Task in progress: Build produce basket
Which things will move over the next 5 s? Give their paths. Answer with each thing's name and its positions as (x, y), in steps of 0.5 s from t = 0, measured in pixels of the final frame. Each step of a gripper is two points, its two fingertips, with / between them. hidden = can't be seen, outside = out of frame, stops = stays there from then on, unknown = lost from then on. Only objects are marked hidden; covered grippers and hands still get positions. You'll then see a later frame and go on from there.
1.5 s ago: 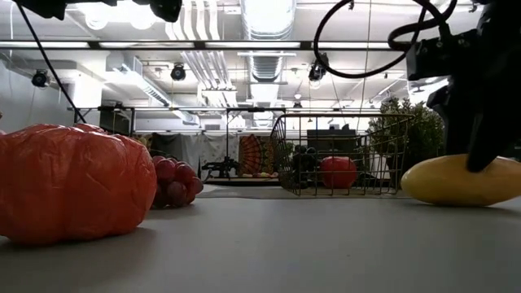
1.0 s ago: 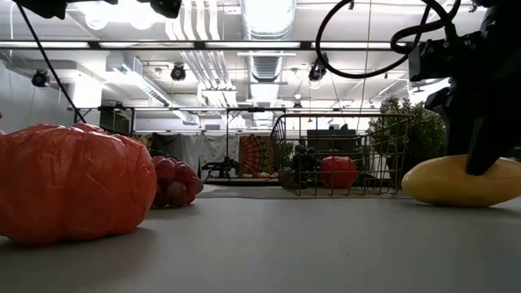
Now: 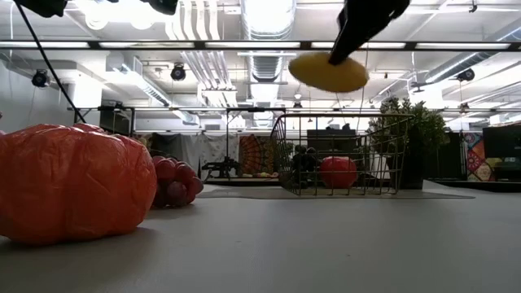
yellow mango: (328, 72) (334, 112) (340, 151) (343, 171) (335, 175) (328, 177) stops
robot's left gripper: outside outside outside outside outside (211, 14)/(207, 4) (178, 76)/(169, 71) (162, 140)/(134, 151) (154, 180)/(123, 191) (147, 177)/(136, 180) (202, 84)/(199, 85)
robot's right gripper: (332, 63)/(329, 66) (336, 120)/(332, 124) (340, 157)/(335, 159) (343, 154)/(337, 157) (342, 136)/(338, 140) (331, 59)/(326, 70) (344, 17)/(332, 35) (347, 28)/(336, 46) (348, 29)/(336, 47) (343, 33)/(331, 50) (309, 11)/(301, 26)

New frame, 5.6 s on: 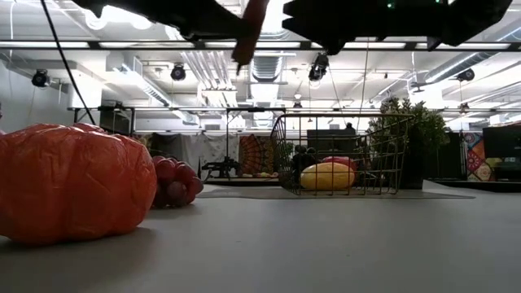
yellow mango: (327, 177) (327, 177) (327, 177) (327, 177) (327, 177) (336, 176) (352, 175) stops
red chili pepper: (250, 28) (266, 31) (266, 34) (302, 51) (317, 106) (318, 148) (322, 170) (325, 183) stops
robot's left gripper: (248, 33)/(249, 31) (263, 33)/(264, 30) (261, 35)/(265, 29) (253, 39)/(256, 36) (252, 37)/(256, 33) (242, 26)/(246, 19) (235, 37)/(241, 31) (210, 75)/(221, 72) (168, 121)/(182, 124) (148, 139)/(139, 151) (147, 145)/(141, 153)
robot's right gripper: (283, 5)/(283, 20) outside/(263, 11) (262, 6)/(263, 10) (297, 45)/(300, 47) (308, 114)/(312, 115) (297, 131)/(305, 132) (297, 124)/(310, 126) (310, 91)/(322, 94) (306, 77)/(317, 82) (308, 79)/(318, 84) (308, 81)/(318, 85)

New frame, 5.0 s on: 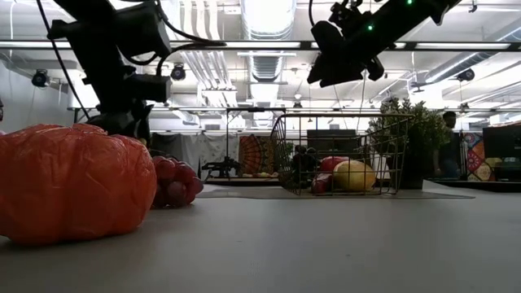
yellow banana: hidden (162, 150) (211, 99) (247, 69) (255, 68) (258, 71) (286, 74) (303, 92) (308, 120) (313, 148) (301, 154)
robot's left gripper: (147, 145)/(141, 153) (152, 138)/(152, 138) (199, 68)/(199, 68) (225, 34)/(225, 33) (229, 28)/(229, 26) (228, 28)/(230, 17) (215, 4)/outside outside stops
robot's right gripper: (308, 81)/(318, 85) (309, 84)/(319, 87) (285, 58)/(290, 64) (245, 38)/(253, 39) (237, 51)/(245, 48) (240, 51)/(247, 50) (260, 49)/(267, 50) (300, 80)/(306, 82) (292, 116)/(298, 120) (289, 123)/(299, 128) (285, 116)/(298, 123)

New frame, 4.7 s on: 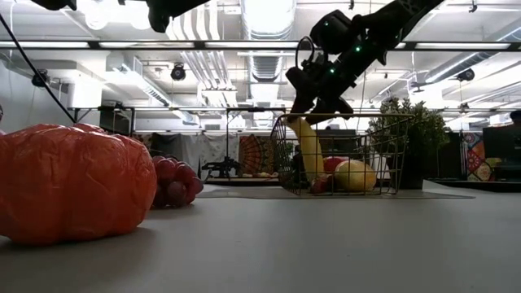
yellow banana: (309, 150) (296, 156) (298, 161) stops
robot's left gripper: outside outside (213, 20)/(215, 4) (189, 77)/(199, 69) (152, 119)/(166, 118) (131, 136)/(154, 139) (120, 151)/(142, 159) (120, 151)/(144, 158) (120, 151)/(143, 157) (118, 151)/(145, 159) (123, 145)/(147, 154)
robot's right gripper: (288, 121)/(299, 127) (285, 111)/(298, 118) (298, 93)/(309, 100) (310, 62)/(317, 73) (308, 45)/(313, 58) (309, 52)/(313, 64) (309, 55)/(313, 67) (311, 61)/(315, 72) stops

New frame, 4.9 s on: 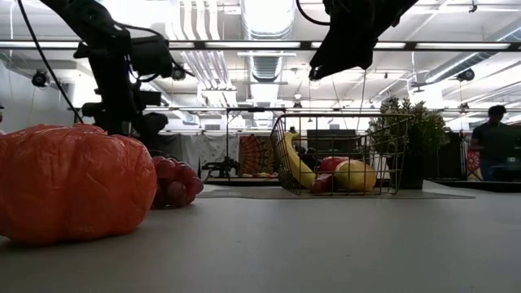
red apple: hidden hidden hidden hidden (205, 80) (237, 22) (260, 20) (263, 13) stops
robot's left gripper: (123, 146)/(148, 155) (110, 153)/(134, 164) (112, 164)/(136, 177) (125, 158)/(146, 166) (204, 85)/(216, 69) (240, 30)/outside (264, 35)/(263, 0) (267, 25)/outside (268, 19)/outside (268, 21)/outside (269, 29)/outside
robot's right gripper: (312, 64)/(317, 75) (312, 64)/(317, 75) (312, 64)/(317, 75) (311, 64)/(316, 74) (293, 40)/(295, 50) (298, 11)/(299, 32) (271, 8)/(281, 30) (271, 7)/(281, 29) outside/(276, 19) outside/(275, 17) (268, 2)/(275, 20)

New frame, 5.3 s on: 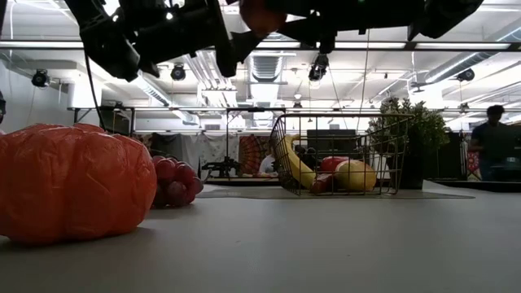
yellow mango: (355, 176) (355, 176) (355, 176) (355, 176) (355, 176) (355, 176) (355, 176) (355, 176) (363, 175) stops
red apple: (264, 12) (265, 6) (265, 7) (265, 9) (275, 11) (308, 69) (329, 126) (334, 149) (332, 165) stops
robot's left gripper: (271, 31)/outside (274, 26)/outside (274, 27)/outside (273, 31)/outside (263, 44)/(260, 4) (241, 30)/outside (235, 30)/outside (234, 32)/outside stops
robot's right gripper: (266, 0)/(276, 24) outside/(272, 17) outside/(272, 15) outside/(272, 17) (274, 7)/(283, 25) (311, 69)/(322, 74) (331, 123)/(342, 130) (333, 146)/(345, 151) (332, 145)/(344, 150) (340, 143)/(344, 144) (335, 151)/(336, 151)

